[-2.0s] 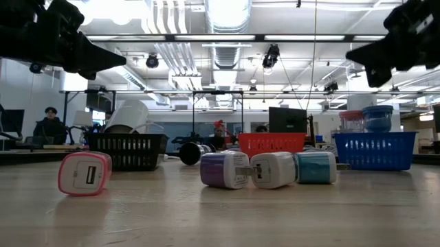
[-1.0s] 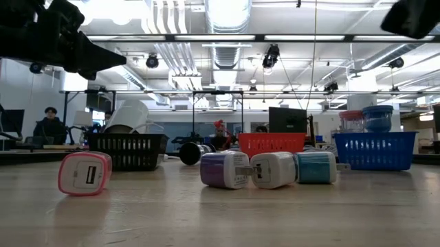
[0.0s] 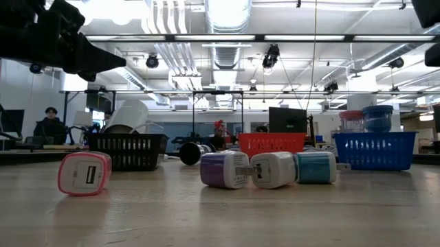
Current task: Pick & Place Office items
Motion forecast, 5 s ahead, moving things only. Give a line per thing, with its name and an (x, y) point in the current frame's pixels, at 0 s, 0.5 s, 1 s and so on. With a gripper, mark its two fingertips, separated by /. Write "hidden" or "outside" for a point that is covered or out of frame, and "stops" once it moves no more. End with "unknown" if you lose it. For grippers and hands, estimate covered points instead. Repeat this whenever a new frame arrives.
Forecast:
dark navy charger: hidden hidden hidden hidden hidden hidden hidden hidden (349, 13) (347, 13) (349, 35)
robot's right gripper: outside outside outside outside outside outside outside/(409, 80) outside/(323, 17) (356, 7)/(335, 31) (354, 5)/(335, 23) (351, 33)/(335, 47)

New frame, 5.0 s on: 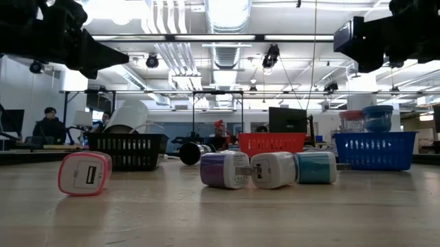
dark navy charger: (349, 35) (349, 42) (349, 45) (331, 30) (306, 37) (275, 71) (268, 122) hidden hidden hidden hidden
robot's right gripper: (351, 32)/(335, 46) (352, 38)/(335, 53) (352, 40)/(335, 55) (331, 28)/(324, 42) (305, 39)/(303, 47) (277, 74)/(275, 77) (271, 126)/(265, 122) (273, 143)/(267, 138) (276, 154)/(269, 147) (278, 149)/(269, 143) (276, 130)/(269, 126)

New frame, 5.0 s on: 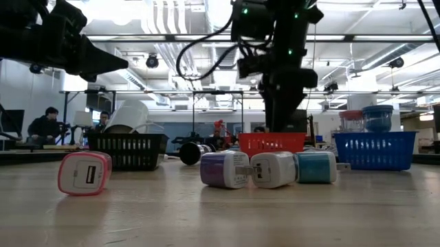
robot's left gripper: (128, 65)/(128, 64) (128, 65)/(128, 65) (128, 66)/(128, 66) (128, 66)/(128, 66) (128, 65)/(128, 65) (128, 65)/(128, 65) (128, 65)/(128, 65) (128, 65)/(128, 65) (129, 50)/(128, 50) (140, 34)/(140, 34) (160, 27)/(160, 27)
robot's right gripper: (276, 130)/(269, 126) (272, 54)/(269, 59) outside (323, 7)/(323, 7) (341, 16)/(341, 16) (341, 40)/(341, 40) (340, 52)/(340, 52) (340, 51)/(340, 51) (340, 51)/(340, 51) (340, 53)/(340, 53) (337, 56)/(337, 56)

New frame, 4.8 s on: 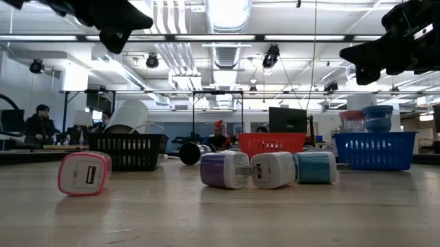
pink USB charger: (85, 174) (85, 174) (85, 174) (85, 174) (85, 174) (85, 174) (86, 174) (151, 165) (255, 161) (291, 163) (291, 163)
dark purple and white charger: (225, 169) (225, 169) (225, 169) (225, 169) (225, 169) (225, 169) (225, 169) (234, 170) (344, 172) (410, 174) (410, 174)
white USB charger: (273, 170) (273, 170) (273, 170) (273, 170) (273, 170) (273, 170) (273, 170) (280, 170) (285, 170) (281, 169) (278, 169)
teal USB charger: (316, 167) (316, 167) (316, 167) (316, 167) (316, 167) (316, 167) (316, 167) (316, 167) (322, 166) (326, 165) (326, 165)
robot's left gripper: (152, 24)/(152, 24) (158, 51)/(157, 47) (117, 82)/(103, 44) (120, 133)/(101, 129) (111, 138)/(97, 140) (108, 155)/(88, 165) (106, 169)/(85, 185) (103, 172)/(92, 179) (104, 170)/(93, 177) (208, 116)/(208, 112) (269, 114)/(273, 109)
robot's right gripper: (340, 54)/(340, 54) (337, 55)/(337, 55) (338, 60)/(338, 60) (337, 63)/(337, 63) (337, 65)/(337, 65) (337, 66)/(337, 66) (337, 69)/(337, 69) stops

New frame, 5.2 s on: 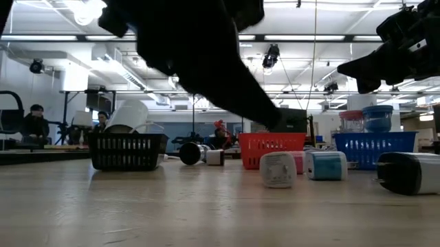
white USB charger: (278, 169) (275, 166) (273, 165) (266, 126) (240, 71) (152, 12) (122, 30) (113, 48) (111, 61) (111, 67) (113, 65)
robot's left gripper: (278, 123)/(278, 120) (288, 163)/(292, 172) (286, 167)/(288, 173) (286, 164)/(287, 168) (270, 67)/(266, 55) (168, 8)/outside (131, 34)/(124, 20) (122, 51)/(117, 41) (120, 66)/(115, 57) (121, 68)/(115, 60) (124, 64)/(121, 56)
robot's right gripper: (337, 70)/(337, 70) (337, 71)/(337, 71) (338, 73)/(338, 73) (338, 73)/(338, 73) (338, 74)/(338, 74) (338, 73)/(338, 73) (338, 71)/(338, 71) (336, 61)/(336, 61) (336, 55)/(336, 55) stops

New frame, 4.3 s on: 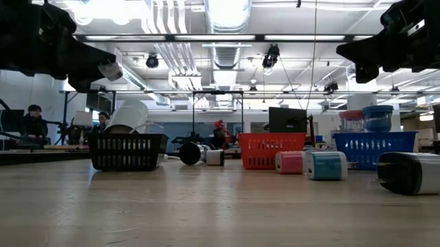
white USB charger: (111, 68) (112, 66) (114, 64) (119, 80) (124, 113) (120, 141) hidden hidden hidden hidden hidden
robot's left gripper: (120, 68)/(115, 60) (121, 68)/(116, 60) (126, 60)/(124, 52) (130, 81)/(128, 75) (136, 115)/(135, 113) (133, 142)/(130, 142) (135, 154)/(131, 157) (134, 157)/(130, 159) (135, 153)/(130, 155) (143, 121)/(138, 118) (137, 47)/(135, 44)

